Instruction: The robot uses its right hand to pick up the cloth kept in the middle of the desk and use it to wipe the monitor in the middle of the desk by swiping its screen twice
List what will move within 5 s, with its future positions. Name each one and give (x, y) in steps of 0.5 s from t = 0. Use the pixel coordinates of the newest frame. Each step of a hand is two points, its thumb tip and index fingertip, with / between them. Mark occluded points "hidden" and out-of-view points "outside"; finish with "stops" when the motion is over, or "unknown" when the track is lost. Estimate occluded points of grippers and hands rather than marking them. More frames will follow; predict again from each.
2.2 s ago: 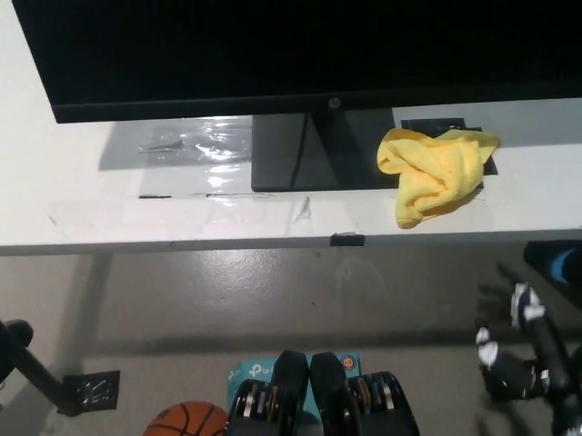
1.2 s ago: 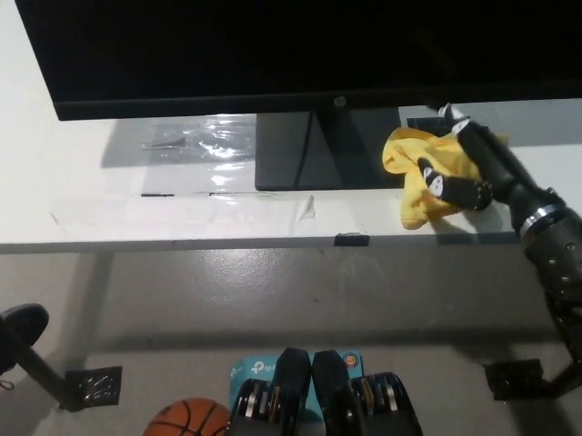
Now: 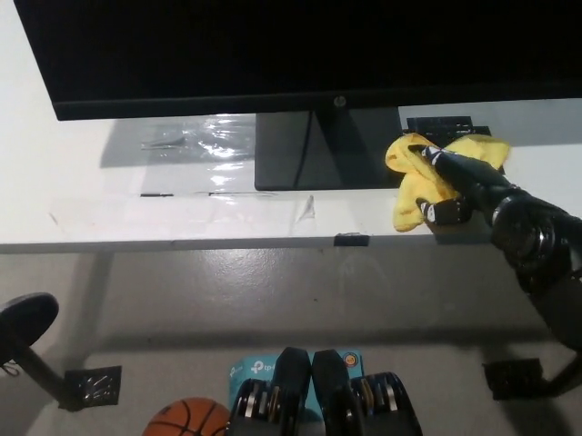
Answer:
yellow cloth: (443, 176) (457, 182) (473, 193) (464, 193) (577, 91) (580, 54) (506, 27) (439, 9) (349, 8) (274, 13) (361, 21)
black HP monitor: (314, 64) (314, 64) (314, 64) (314, 64) (314, 64) (314, 64) (304, 61) (296, 57) (300, 56) (309, 56) (311, 56)
right robot hand: (419, 200)/(409, 148) (438, 191)/(424, 165) (452, 214)/(436, 173) (452, 200)/(460, 156) (580, 89)/(580, 36) outside (496, 30)/(511, 0) (435, 11)/(444, 0) (346, 9)/(355, 0) (271, 20)/(281, 0) (359, 29)/(371, 0)

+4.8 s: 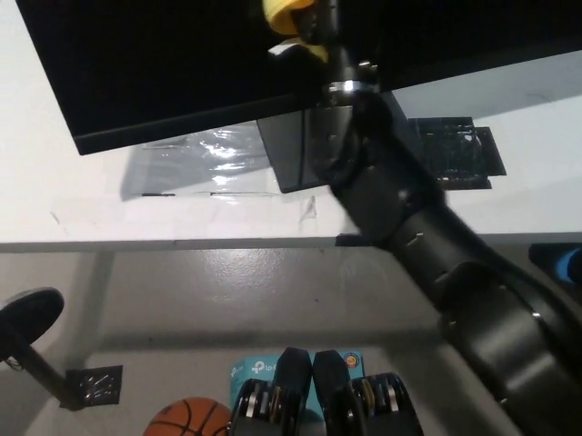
yellow cloth: (296, 9) (459, 38) (476, 51) (427, 38) (326, 24) (228, 33) (247, 44) (391, 122) (475, 151) (500, 173) (501, 186)
right robot hand: (295, 13)/(306, 0) (455, 54)/(468, 0) (471, 73)/(478, 11) (423, 57)/(430, 7) (325, 39)/(329, 0) (235, 51)/(227, 0) (258, 67)/(246, 0) (400, 150)/(380, 84) (478, 173)/(467, 115) (498, 163)/(493, 118) (499, 163)/(493, 119)

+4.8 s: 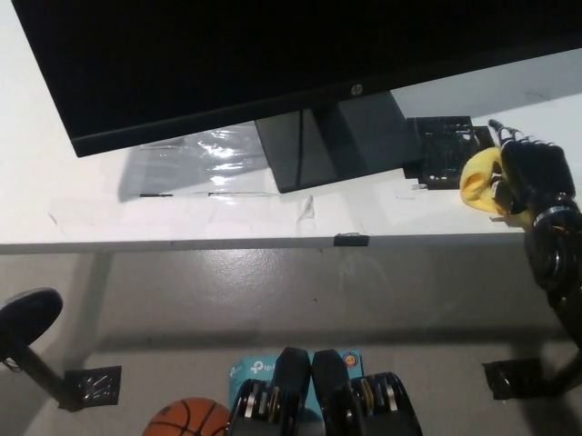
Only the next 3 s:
right robot hand: (496, 165)/(491, 122) (503, 160)/(496, 115) (516, 148)/(507, 100) (481, 286)/(468, 252) (461, 352)/(446, 343) (454, 352)/(443, 326) (453, 348)/(440, 323)

